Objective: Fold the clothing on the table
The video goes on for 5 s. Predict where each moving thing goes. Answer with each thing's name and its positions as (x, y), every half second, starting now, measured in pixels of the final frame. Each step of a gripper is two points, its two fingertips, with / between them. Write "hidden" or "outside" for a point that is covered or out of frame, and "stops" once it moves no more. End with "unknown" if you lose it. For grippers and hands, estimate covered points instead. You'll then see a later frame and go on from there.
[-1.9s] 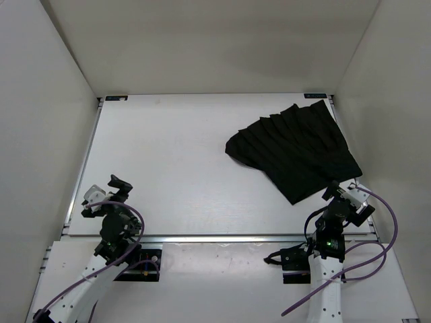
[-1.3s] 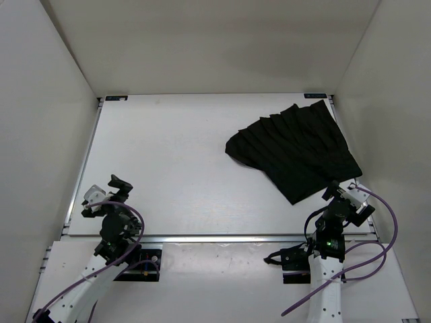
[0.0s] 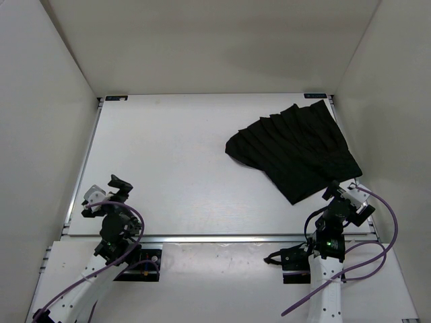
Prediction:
robot's left gripper: (94, 191)/(113, 172) (94, 191)/(113, 172) (94, 191)/(113, 172) (94, 191)/(113, 172) (99, 185)/(121, 169) (82, 164)/(105, 155) (92, 162)/(102, 156) (126, 155)/(130, 151) (152, 159)/(163, 162) (161, 166)/(177, 167) (169, 147)/(190, 151)
robot's right gripper: (341, 191)/(364, 206) (341, 191)/(364, 206) (341, 191)/(364, 206) (341, 191)/(364, 206) (341, 191)/(364, 206) (341, 191)/(364, 206) (341, 191)/(364, 206) (345, 192)/(367, 209) (344, 192)/(367, 207) (349, 168)/(375, 184) (321, 161)/(348, 170)

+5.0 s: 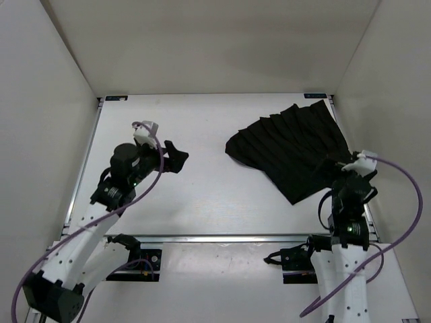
black pleated skirt: (297, 148) (297, 148) (297, 148) (297, 148) (297, 148) (297, 147) (282, 148) (253, 171) (243, 179) stops
robot's left gripper: (169, 147)/(190, 151) (172, 179)/(192, 180) (170, 171)/(189, 175) (169, 173)/(187, 175) (156, 175)/(177, 177) (155, 175)/(176, 177) (156, 168)/(178, 170) (189, 155)/(204, 174) (207, 174)/(215, 197) (223, 189)/(223, 213) (232, 177)/(234, 199)
robot's right gripper: (321, 161)/(348, 170) (311, 170)/(334, 178) (302, 172)/(321, 183) (277, 183)/(298, 187) (283, 195)/(302, 192) (295, 196)/(295, 196) (252, 179)/(252, 179) (238, 190)/(239, 190) (264, 189)/(281, 190) (274, 217)/(292, 224) (277, 229)/(277, 229)

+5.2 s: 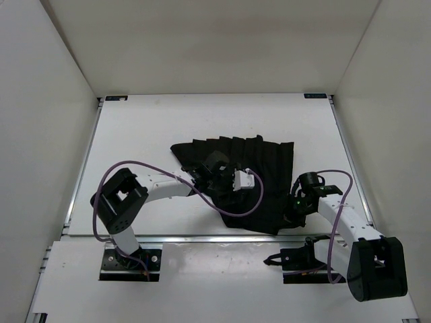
black pleated skirt: (242, 178) (242, 178) (242, 178) (240, 173) (224, 159) (220, 184) (227, 193) (225, 194) (225, 194) (225, 193) (227, 188)
robot's left gripper: (236, 181)/(237, 202) (242, 180)/(244, 199) (237, 186)/(239, 199) (236, 188)/(236, 189) (200, 143)/(201, 144) (186, 125)/(187, 126) (183, 154)/(200, 156) (178, 142)/(198, 148) (187, 153)/(203, 163) (189, 149)/(204, 158) (190, 149)/(205, 156)
robot's right gripper: (277, 227)/(277, 227) (275, 226)/(275, 226) (274, 226)/(274, 226) (275, 217)/(275, 217) (280, 165)/(280, 165) (289, 131)/(289, 131) (271, 158)/(283, 164) (277, 152)/(291, 152) (261, 172)/(267, 173) (264, 168)/(273, 170) (263, 165)/(263, 165)

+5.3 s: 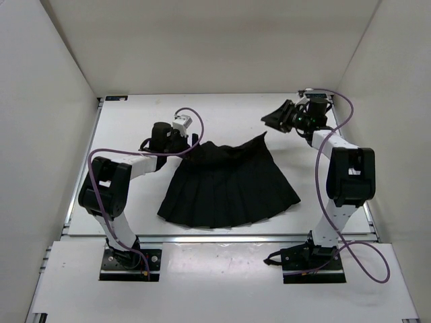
black pleated skirt: (228, 186) (226, 181) (226, 181) (226, 181) (226, 178) (234, 106) (222, 146) (206, 191) (210, 162) (223, 144) (221, 167)
robot's left gripper: (189, 147)/(205, 152) (188, 141)/(202, 141) (184, 136)/(199, 132) (182, 141)/(196, 138) (190, 140)/(191, 140) (192, 79)/(194, 79) (187, 153)/(189, 154) (171, 174)/(172, 174) (166, 160)/(167, 160) (193, 108)/(195, 108) (176, 165)/(178, 165)
robot's right gripper: (262, 120)/(265, 123) (269, 127)/(273, 132) (255, 125)/(266, 125) (256, 134)/(264, 133) (256, 133)/(256, 133) (276, 71)/(276, 71) (276, 155)/(276, 155) (260, 167)/(260, 167) (255, 147)/(255, 147) (287, 122)/(287, 122) (272, 169)/(272, 169)

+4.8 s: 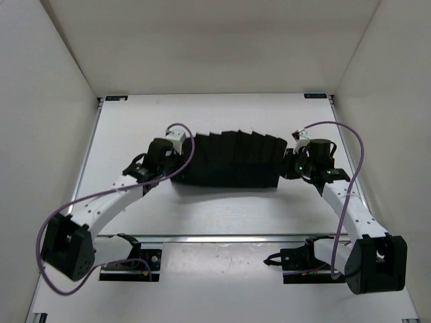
black pleated skirt: (229, 160) (209, 176) (194, 180) (185, 178) (183, 179) (196, 177) (212, 175) (212, 176) (214, 173) (225, 169) (231, 165)
robot's left gripper: (183, 167)/(185, 167) (171, 176)/(172, 176) (159, 178)/(160, 177) (148, 194)/(159, 189) (146, 190)/(166, 180) (154, 180)/(175, 173) (173, 171)/(192, 168) (164, 180)/(184, 177) (161, 187)/(177, 182) (186, 180)/(192, 179) (205, 176)/(210, 176)
robot's right gripper: (276, 170)/(276, 170) (259, 169)/(259, 169) (238, 145)/(238, 145) (218, 134)/(227, 131) (226, 147)/(233, 144) (245, 156)/(245, 156) (271, 180)/(273, 180) (263, 183)/(277, 186) (264, 180)/(265, 180) (282, 171)/(282, 171) (239, 155)/(239, 155)

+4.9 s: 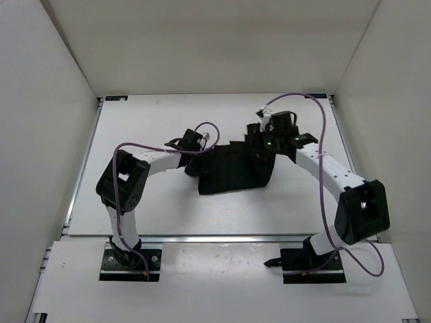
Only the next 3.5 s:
black pleated skirt: (232, 165) (225, 165) (218, 166) (211, 170) stops
robot's left gripper: (205, 176)/(210, 176) (205, 177)/(209, 176) (198, 177)/(208, 175) (174, 182)/(192, 176) (184, 172)/(192, 169) (202, 182)/(203, 182) (189, 169)/(207, 166) (157, 168)/(178, 166)
robot's right gripper: (250, 154)/(250, 154) (215, 164)/(215, 164) (197, 159)/(200, 159) (197, 159)/(205, 158) (231, 163)/(231, 163) (233, 173)/(234, 173) (245, 154)/(250, 154) (275, 165)/(283, 166)

